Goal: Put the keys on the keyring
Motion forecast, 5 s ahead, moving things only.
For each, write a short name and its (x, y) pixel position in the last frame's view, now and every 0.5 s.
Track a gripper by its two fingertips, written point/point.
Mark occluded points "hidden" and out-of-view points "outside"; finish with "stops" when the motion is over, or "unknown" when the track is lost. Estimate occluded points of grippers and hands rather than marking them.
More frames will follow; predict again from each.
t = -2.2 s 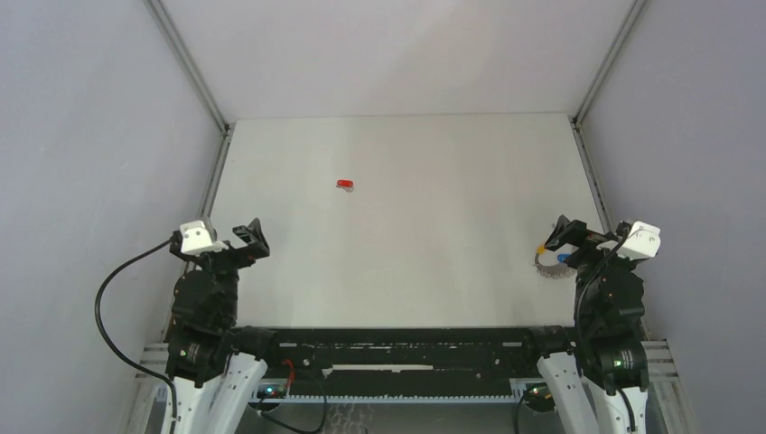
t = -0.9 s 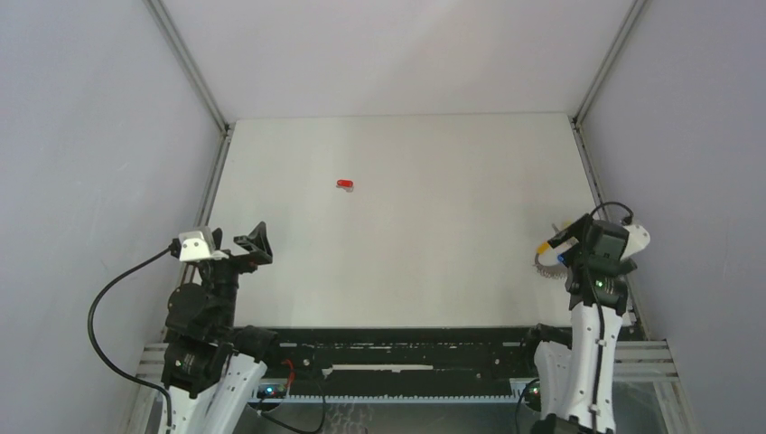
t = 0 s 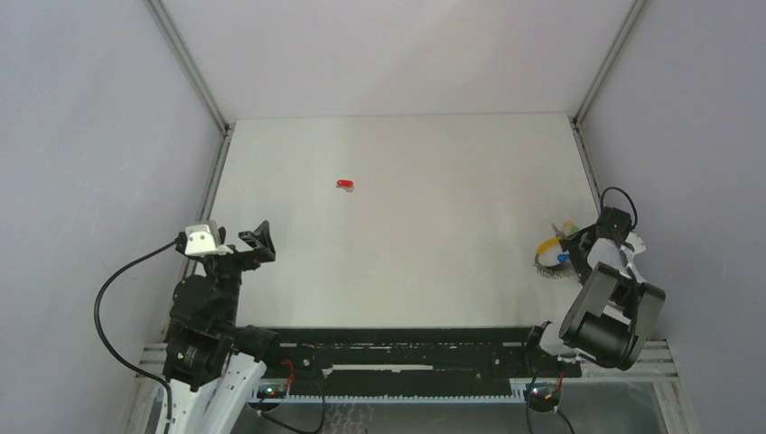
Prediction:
large keyring with yellow grip and tagged keys: (555, 255) (546, 251) (528, 242) (503, 228) (505, 227) (505, 227) (505, 226) (505, 225) (505, 224) (503, 224) (498, 222)
robot's left gripper: (226, 226)/(265, 220) (227, 226)/(266, 220) (227, 226)/(266, 220) (242, 224)/(280, 222) (248, 224)/(286, 224) stops
robot's right gripper: (565, 252)/(581, 279) (563, 250)/(577, 268) (531, 241)/(540, 247) (475, 239)/(484, 241) (508, 222)/(518, 225) (522, 229)/(528, 231) (517, 234)/(525, 237) (519, 234)/(525, 236) (518, 230)/(524, 231) (520, 229)/(525, 229) (509, 228)/(509, 228)

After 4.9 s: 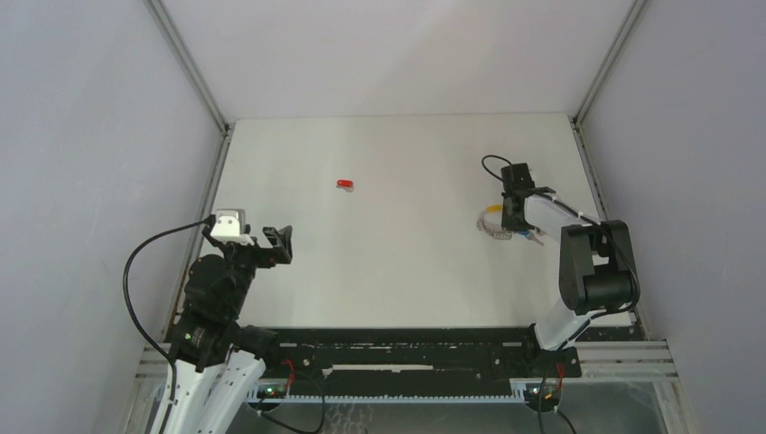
large keyring with yellow grip and tagged keys: (502, 223) (473, 232) (444, 244) (415, 256) stops
robot's left gripper: (252, 225)/(289, 226) (289, 231)/(321, 238) (334, 246)/(362, 257) (370, 236)/(394, 255) (392, 242)/(409, 264) (399, 246)/(412, 265) (406, 259)/(409, 264) stops
robot's right gripper: (515, 229)/(516, 229) (456, 234)/(457, 234) (421, 244)/(421, 244) (417, 248)/(417, 248) (415, 252)/(416, 252) (417, 253)/(417, 253) (416, 254)/(417, 253) (420, 247)/(426, 242) (422, 260)/(432, 254) (417, 259)/(429, 252) (444, 252)/(457, 247)

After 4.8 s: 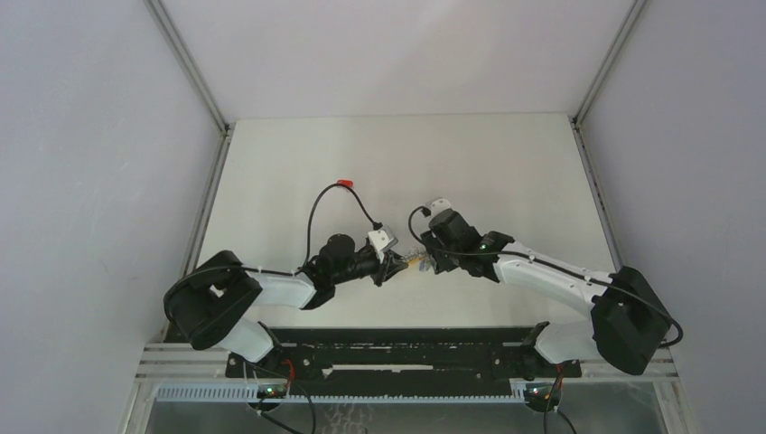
robot's right gripper: (434, 260)/(447, 253) (437, 251)/(446, 248) (426, 241)/(432, 242) (418, 240)/(424, 241) (417, 249)/(422, 249) (420, 246)/(424, 246) (428, 258)/(431, 257) (425, 255)/(427, 254) stops

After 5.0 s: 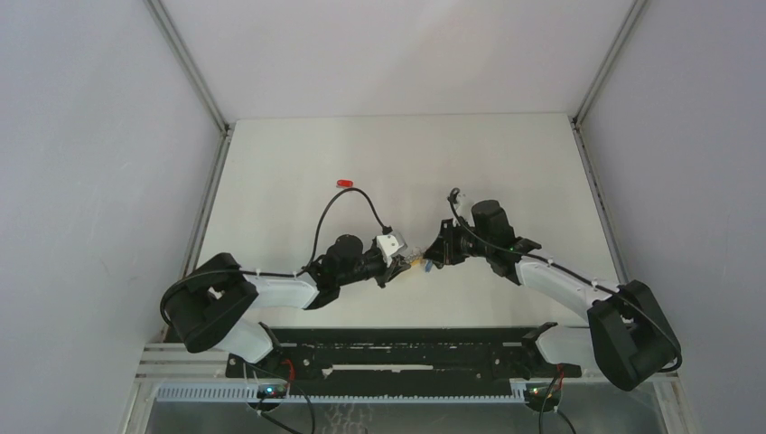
robot's left gripper: (409, 262)/(410, 265) (409, 262)/(411, 265) (412, 257)/(414, 260) (397, 251)/(407, 266) (378, 234)/(390, 256) (392, 237)/(400, 257) (403, 245)/(405, 253) (412, 261)/(413, 267) (410, 260)/(413, 282) (389, 241)/(399, 264) (398, 246)/(404, 260)
robot's right gripper: (423, 255)/(425, 255) (423, 255)/(424, 255) (426, 243)/(427, 242) (421, 237)/(422, 237) (411, 241)/(411, 241) stops

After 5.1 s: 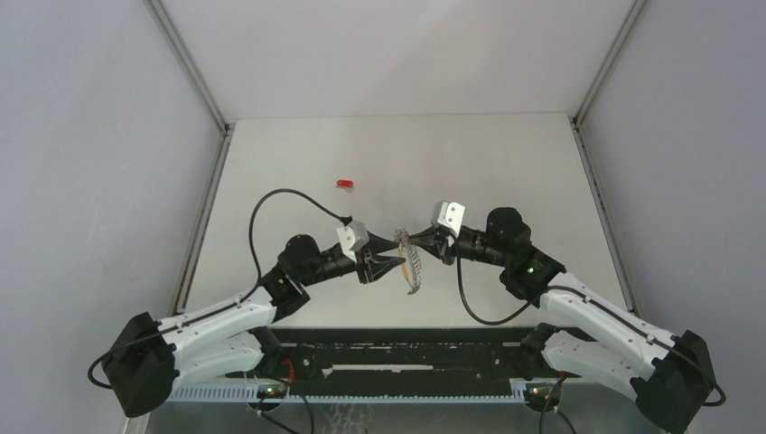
large keyring with yellow grip and tagged keys: (409, 259) (412, 257) (408, 255) (402, 257) (400, 256) (396, 254) (394, 252) (393, 251) (390, 249) (381, 254) (379, 257)
robot's left gripper: (400, 245)/(405, 258) (405, 245)/(406, 246) (413, 256)/(414, 263) (393, 242)/(401, 266) (382, 239)/(393, 265) (384, 232)/(398, 259) (389, 237)/(406, 265) (397, 246)/(403, 254) (394, 240)/(397, 246) (380, 248)/(384, 254) (380, 249)/(383, 255)
robot's right gripper: (407, 239)/(408, 238) (407, 239)/(408, 238) (408, 236)/(408, 235) (407, 238)/(407, 237) (407, 238)/(407, 237) (405, 238)/(405, 238) (400, 245)/(400, 244) (399, 243)/(399, 243) (402, 243)/(402, 242) (407, 247)/(409, 243) (401, 262)/(407, 252)

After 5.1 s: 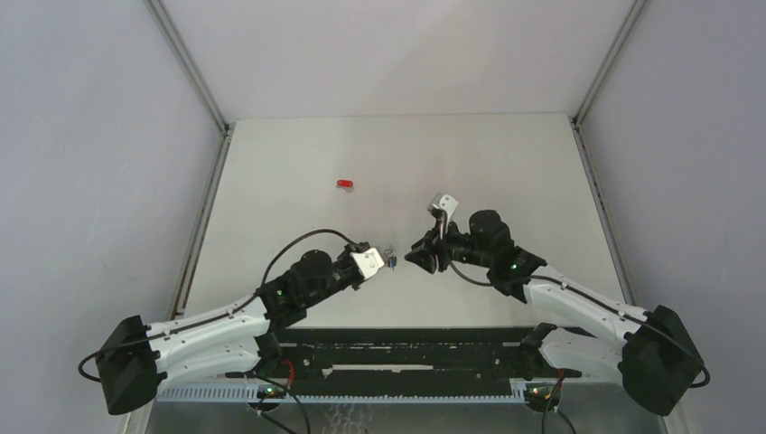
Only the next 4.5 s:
robot's left gripper: (380, 250)/(384, 256) (385, 243)/(389, 248) (387, 241)/(391, 247) (388, 240)/(392, 245) (390, 240)/(394, 245) (392, 240)/(395, 245) (395, 241)/(399, 246) (393, 236)/(397, 242) stops
robot's right gripper: (405, 256)/(410, 248) (398, 252)/(402, 247) (401, 239)/(404, 237) (400, 242)/(402, 240) (399, 241)/(401, 239) (404, 239)/(407, 236) (407, 246)/(410, 244) (404, 245)/(406, 244) stops

